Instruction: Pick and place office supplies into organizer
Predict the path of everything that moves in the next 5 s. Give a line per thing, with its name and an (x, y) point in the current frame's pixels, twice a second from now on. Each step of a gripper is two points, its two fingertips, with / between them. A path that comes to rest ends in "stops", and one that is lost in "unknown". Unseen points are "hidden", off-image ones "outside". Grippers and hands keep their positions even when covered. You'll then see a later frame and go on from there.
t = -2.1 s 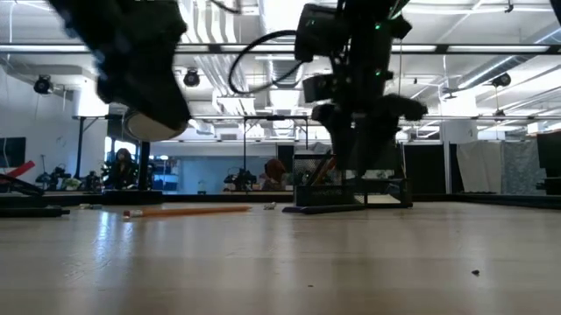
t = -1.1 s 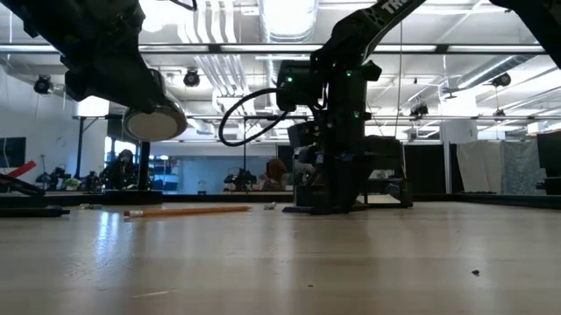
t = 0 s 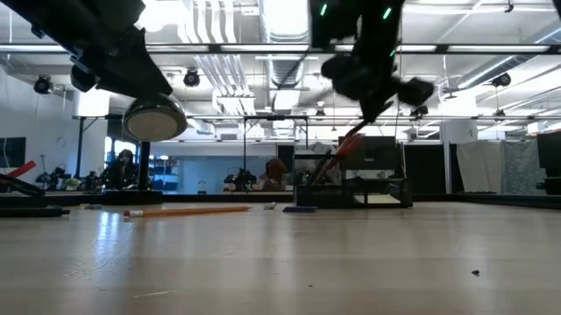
black pen: (369, 119) (357, 118) (347, 116) (335, 129) (325, 153) (324, 159) (328, 161) (331, 162) stops
flat dark blue eraser: (299, 209) (299, 209) (299, 209) (299, 209) (299, 209) (299, 209) (299, 209) (299, 209) (299, 209) (302, 209) (323, 209)
robot's left gripper: (161, 96)/(171, 89) (168, 103)/(179, 96) (202, 113)/(215, 100) (203, 148)/(216, 139) (205, 134)/(215, 124) (204, 135)/(214, 125) (203, 134)/(212, 123) (196, 128)/(203, 112) (191, 124)/(197, 108) (187, 129)/(193, 114) (187, 129)/(193, 114)
robot's right gripper: (370, 121)/(369, 121) (359, 116)/(358, 116) (343, 107)/(343, 107) (336, 131)/(335, 130) (323, 140)/(323, 140) (323, 151)/(321, 149) (345, 128)/(331, 117) (319, 143)/(329, 147) (297, 207)/(307, 204) (293, 223)/(297, 221) (327, 188)/(327, 188)

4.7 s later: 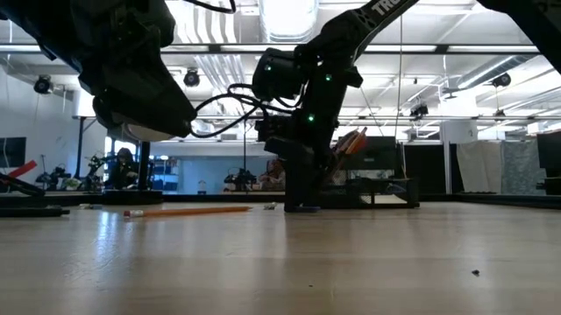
flat dark blue eraser: (303, 209) (335, 209) (361, 208) (361, 208) (358, 203) (348, 178) (338, 153) (333, 166) (330, 180) (327, 166) hidden
robot's left gripper: (187, 129)/(193, 114) (188, 128)/(194, 113) (190, 126)/(197, 112) (191, 126)/(198, 112) (191, 126)/(198, 112) (190, 127)/(197, 113) (190, 127)/(197, 113) (191, 125)/(199, 111) (191, 126)/(199, 111) (197, 99)/(204, 79) (189, 84)/(195, 68)
robot's right gripper: (298, 223)/(299, 222) (351, 166)/(351, 166) (389, 191)/(377, 187) (370, 204)/(360, 200) (360, 212)/(352, 208) (361, 213)/(354, 210) (358, 187)/(357, 186) (332, 176)/(332, 176) (333, 192)/(332, 189) (328, 171)/(327, 165) (328, 180)/(330, 169)

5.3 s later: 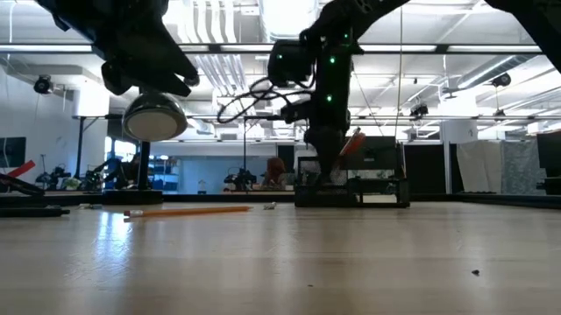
robot's left gripper: (190, 88)/(196, 73) (229, 93)/(238, 81) (265, 148)/(273, 143) (272, 174)/(277, 172) (269, 191)/(274, 191) (268, 193)/(272, 193) (270, 190)/(275, 190) (268, 191)/(273, 191) (270, 191)/(274, 191) (271, 199)/(276, 199) (272, 204)/(277, 204)
robot's right gripper: (324, 173)/(327, 165) (345, 90)/(348, 90) (397, 55)/(406, 59) (404, 61)/(416, 65) (408, 73)/(420, 76) (406, 64)/(418, 68) (406, 64)/(419, 69) (407, 65)/(421, 70) (418, 72)/(432, 76) stops

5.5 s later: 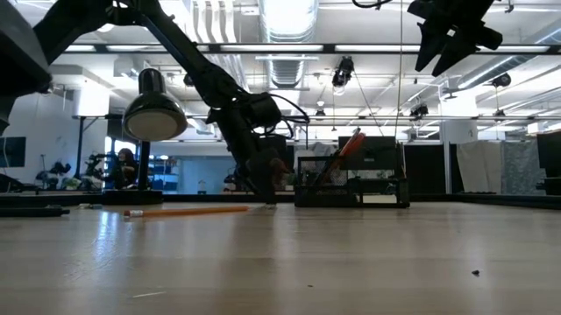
robot's left gripper: (271, 205)/(274, 205) (272, 206)/(273, 207) (277, 190)/(277, 190) (280, 184)/(280, 184) (275, 198)/(281, 196) (276, 204)/(282, 203) (276, 195)/(283, 195) (271, 200)/(275, 201) (275, 200)/(275, 202) (276, 202)/(276, 203) (271, 206)/(271, 207)
robot's right gripper: (418, 72)/(432, 76) (418, 72)/(433, 76) (419, 72)/(433, 76) (425, 69)/(439, 73) (425, 67)/(439, 71) (424, 67)/(439, 71) (425, 68)/(440, 72) (433, 71)/(447, 73) stops

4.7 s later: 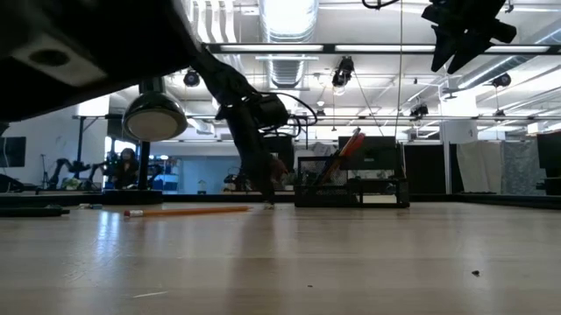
small pale binder clip: (269, 205) (269, 195) (291, 174) (316, 164) hidden hidden hidden hidden hidden hidden hidden
robot's left gripper: (274, 203)/(274, 204) (271, 206)/(271, 206) (295, 153)/(295, 153) (318, 173)/(318, 173) (319, 183)/(322, 183) (273, 175)/(278, 173) (262, 184)/(273, 182) (262, 202)/(273, 200) (265, 207)/(277, 205) (268, 206)/(280, 204) (267, 211)/(277, 210)
robot's right gripper: (434, 72)/(448, 74) (434, 72)/(448, 74) (434, 72)/(448, 73) (437, 68)/(450, 70) (439, 67)/(452, 69) (440, 68)/(453, 69) (446, 73)/(461, 74) stops

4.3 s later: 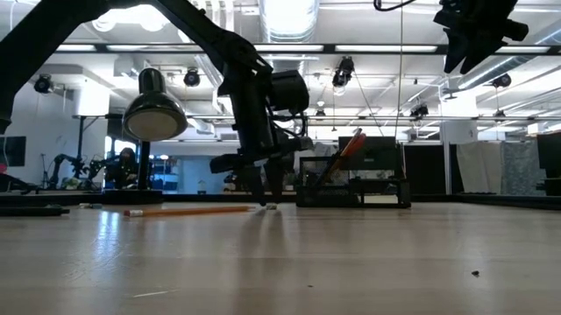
small grey binder clip: (270, 207) (269, 207) (270, 207) (297, 176) (316, 181) hidden hidden hidden hidden hidden hidden
orange pencil: (188, 211) (188, 211) (188, 211) (188, 211) (188, 211) (188, 211) (188, 211) (188, 211) (188, 211) (184, 211) (199, 213)
robot's left gripper: (267, 206)/(278, 204) (266, 211)/(278, 209) (271, 211)/(274, 210) (302, 163)/(305, 162) (315, 181)/(319, 180) (312, 185)/(320, 183) (253, 176)/(262, 172) (224, 199)/(233, 199) (218, 215)/(228, 215) (222, 217)/(222, 217) (237, 190)/(237, 190)

